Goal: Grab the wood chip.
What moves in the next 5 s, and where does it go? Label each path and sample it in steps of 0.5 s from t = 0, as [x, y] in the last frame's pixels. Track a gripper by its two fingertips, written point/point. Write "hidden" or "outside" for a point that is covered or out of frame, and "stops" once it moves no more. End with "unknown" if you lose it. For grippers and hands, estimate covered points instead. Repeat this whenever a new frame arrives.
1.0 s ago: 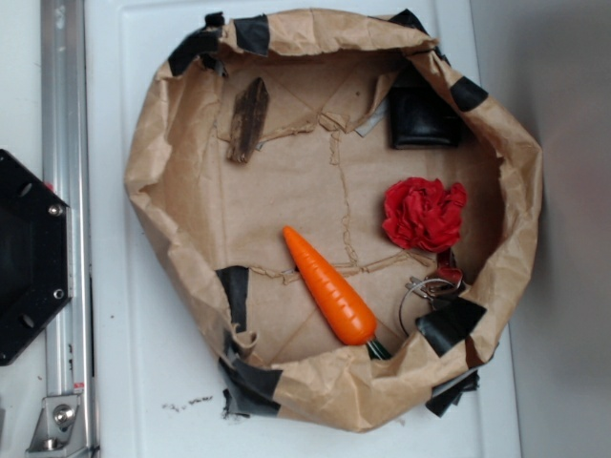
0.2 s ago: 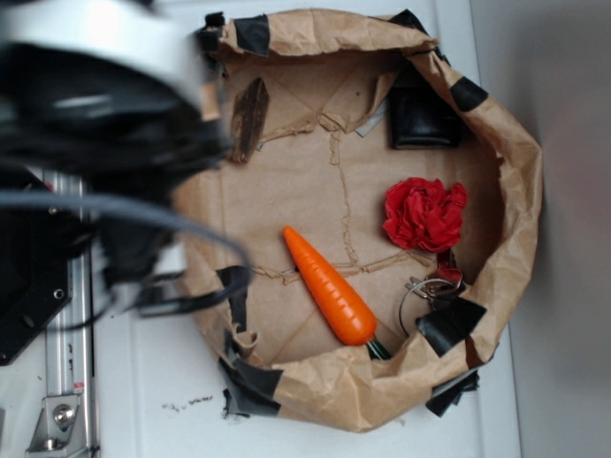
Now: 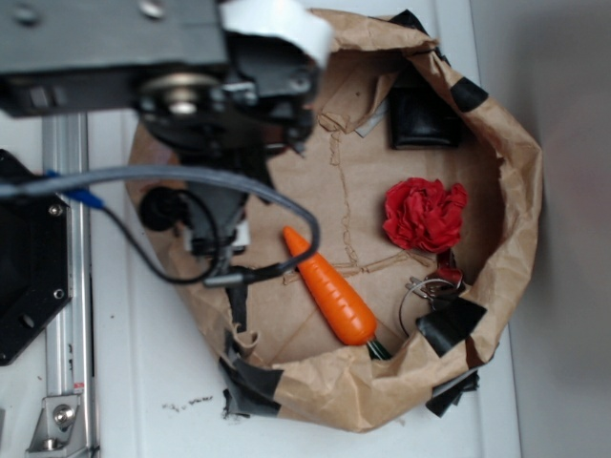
black robot gripper: [227, 227]/[227, 86] [259, 221]/[257, 93] [259, 210]/[243, 98] [266, 186]/[225, 92] [274, 172]/[228, 86] [280, 163]/[236, 84] [284, 160]/[243, 86] [301, 158]/[278, 115] [283, 163]/[269, 135] [258, 166]/[246, 141] [252, 173]/[244, 146]

